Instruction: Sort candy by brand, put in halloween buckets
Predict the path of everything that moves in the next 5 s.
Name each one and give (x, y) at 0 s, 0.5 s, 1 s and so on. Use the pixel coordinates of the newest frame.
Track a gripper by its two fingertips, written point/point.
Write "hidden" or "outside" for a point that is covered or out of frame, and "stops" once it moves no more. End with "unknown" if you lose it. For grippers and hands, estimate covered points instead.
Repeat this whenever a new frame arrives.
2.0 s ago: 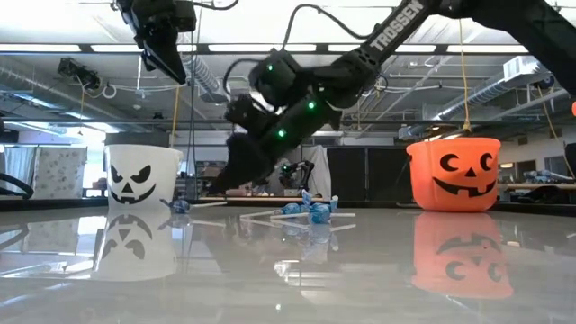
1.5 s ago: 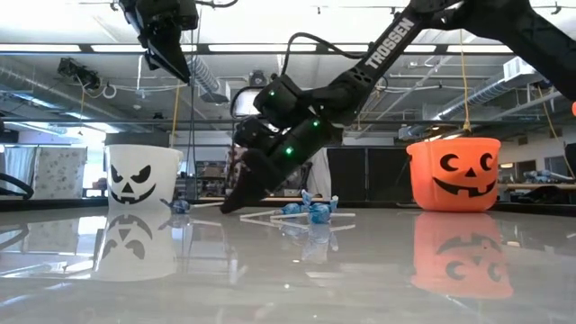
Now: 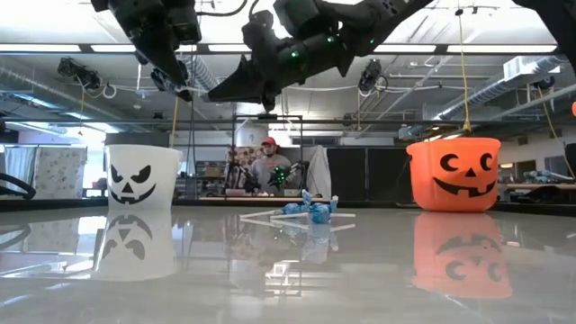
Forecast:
blue wrapped lollipop: (176, 83) (177, 80) (174, 91) (169, 112) hidden hidden hidden hidden hidden hidden hidden
blue wrapped lollipop: (320, 209) (320, 209) (320, 209) (320, 209) (320, 209) (320, 209) (321, 209) (322, 210) (318, 212) (311, 211) (307, 209)
blue wrapped lollipop: (312, 213) (312, 213) (312, 213) (312, 213) (311, 213) (311, 213) (312, 213) (312, 214) (304, 214) (296, 213) (294, 212)
blue wrapped lollipop: (282, 211) (282, 211) (282, 211) (284, 210) (288, 209) (293, 208) stops
robot's left gripper: (189, 102)/(181, 85) (188, 95)/(181, 82) (187, 96)/(185, 92) (155, 127)/(158, 126) (145, 155)/(156, 153) (149, 133)/(157, 130) (186, 112)/(189, 101) (213, 110)/(214, 96) (222, 118)/(224, 102) stops
robot's right gripper: (212, 97)/(212, 97) (210, 91)/(210, 91) (209, 87)/(209, 88) (233, 130)/(243, 141) (286, 179)/(294, 184) (305, 211)/(308, 214) (304, 205)/(308, 209) (326, 190)/(326, 196) (326, 215)/(327, 218) (319, 206)/(319, 206) (320, 213)/(318, 213)

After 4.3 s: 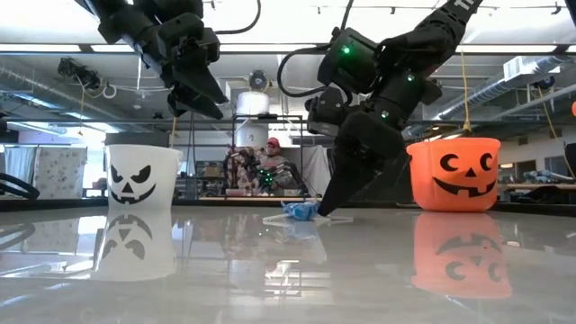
blue wrapped lollipop: (314, 212) (307, 209) (301, 200) (261, 131) (239, 77) (239, 80) (211, 99) (158, 129) hidden hidden hidden
robot's left gripper: (222, 117)/(224, 102) (223, 117)/(225, 102) (221, 117)/(223, 102) (241, 84)/(234, 63) (244, 92)/(240, 67) (243, 87)/(242, 76) (219, 105)/(223, 99) (152, 132)/(159, 130) (142, 159)/(153, 157) (173, 110)/(186, 100) (186, 96)/(196, 84)
robot's right gripper: (322, 213)/(322, 213) (316, 195)/(316, 197) (320, 227)/(318, 226) (269, 135)/(270, 136) (244, 81)/(244, 81) (245, 82)/(245, 82) (273, 122)/(280, 127) (294, 149)/(305, 155) (320, 178)/(321, 183) (316, 208)/(313, 210) (302, 217)/(301, 220)

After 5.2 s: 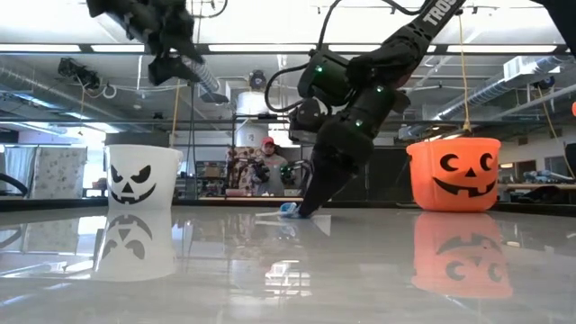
blue wrapped lollipop: (293, 212) (246, 88) (236, 56) (234, 53) (234, 52) (218, 56) (173, 124) hidden hidden hidden hidden
blue wrapped lollipop: (291, 209) (266, 208) (255, 211) (256, 211) (256, 211) (256, 211) (256, 211) (256, 211) (256, 211) (262, 207) (257, 145)
robot's left gripper: (198, 85)/(203, 68) (220, 53)/(214, 33) (225, 44)/(220, 27) (222, 51)/(220, 41) (221, 49)/(220, 44) (221, 49)/(221, 48) (170, 119)/(170, 119) (135, 152)/(136, 152) (134, 132)/(149, 131) (142, 114)/(157, 110) (184, 94)/(188, 80)
robot's right gripper: (304, 216)/(304, 218) (246, 95)/(248, 100) (237, 56)/(240, 62) (236, 53)/(239, 58) (234, 48)/(236, 54) (234, 48)/(237, 54) (258, 117)/(272, 134) (272, 158)/(282, 168) (252, 194)/(266, 201) (251, 218)/(263, 220) (246, 151)/(249, 154)

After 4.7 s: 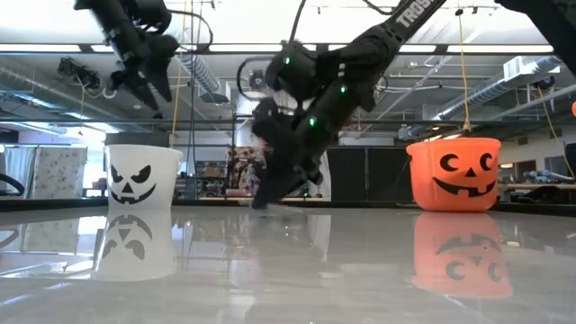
blue wrapped lollipop: (265, 205) (249, 92) (240, 60) (240, 57) (238, 65) (186, 99) hidden hidden hidden hidden hidden
robot's left gripper: (156, 111)/(169, 103) (202, 77)/(197, 61) (231, 41)/(223, 30) (237, 55)/(232, 47) (231, 64)/(231, 64) (182, 98)/(182, 98) (142, 129)/(142, 129) (147, 166)/(148, 167) (168, 102)/(172, 98) (169, 24)/(169, 23) (184, 56)/(184, 56)
robot's right gripper: (258, 208)/(261, 209) (242, 90)/(245, 95) (235, 56)/(239, 64) (232, 49)/(235, 57) (233, 52)/(237, 61) (249, 87)/(261, 107) (256, 99)/(270, 118) (255, 96)/(270, 119) (309, 45)/(317, 57) outside (418, 18)/(418, 18)

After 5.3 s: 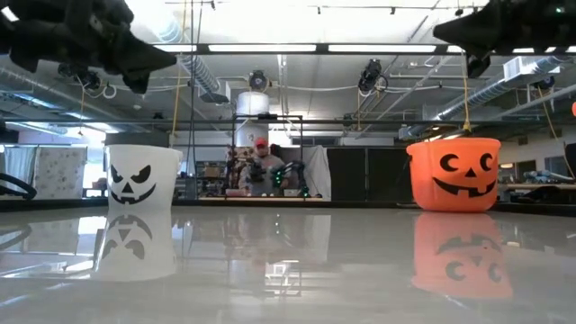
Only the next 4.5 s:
robot's left gripper: (178, 58)/(178, 58) (162, 66)/(162, 66) (158, 70)/(158, 69) (162, 78)/(161, 78) (154, 103)/(154, 103) (146, 94)/(145, 94) (147, 95)/(146, 94) (148, 91)/(146, 90) stops
robot's right gripper: (430, 33)/(430, 33) (448, 54)/(448, 54) (445, 76)/(445, 76) (446, 77)/(446, 77) (449, 78)/(449, 78) (451, 83)/(451, 84) stops

